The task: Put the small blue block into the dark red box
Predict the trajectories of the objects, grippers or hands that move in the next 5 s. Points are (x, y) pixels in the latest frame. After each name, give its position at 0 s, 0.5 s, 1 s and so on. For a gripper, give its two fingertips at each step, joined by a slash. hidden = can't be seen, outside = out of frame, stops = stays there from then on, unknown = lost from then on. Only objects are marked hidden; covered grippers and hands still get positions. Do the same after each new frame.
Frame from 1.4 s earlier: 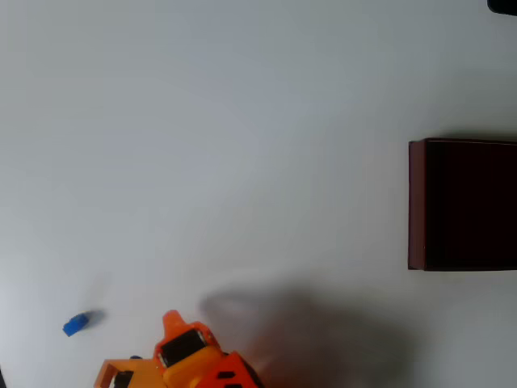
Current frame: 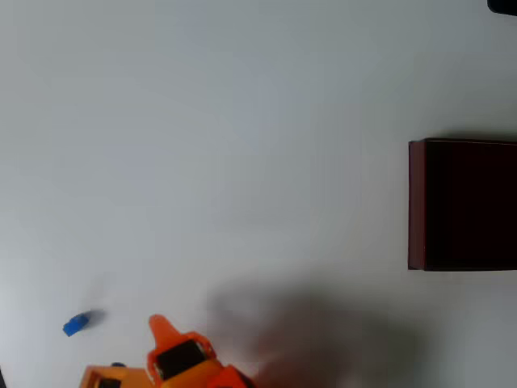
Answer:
orange gripper: (156, 317)/(160, 323) (98, 305)/(104, 320) (70, 321)/(78, 345) (33, 323)/(55, 363) (42, 312)/(66, 351) (53, 305)/(77, 343) (61, 306)/(85, 342) (65, 307)/(86, 342) (64, 312)/(82, 340) (69, 317)/(80, 335) (71, 318)/(79, 331)

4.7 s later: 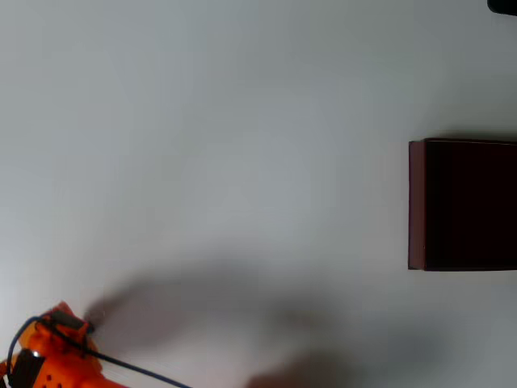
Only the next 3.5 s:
small blue block: hidden hidden (222, 287) hidden hidden hidden (494, 207) (494, 207)
orange gripper: (71, 318)/(80, 332) (70, 318)/(79, 331) (222, 285)/(225, 296) (395, 244)/(394, 255) (504, 218)/(493, 230) (457, 220)/(443, 236) (310, 255)/(308, 269) (176, 308)/(180, 315)

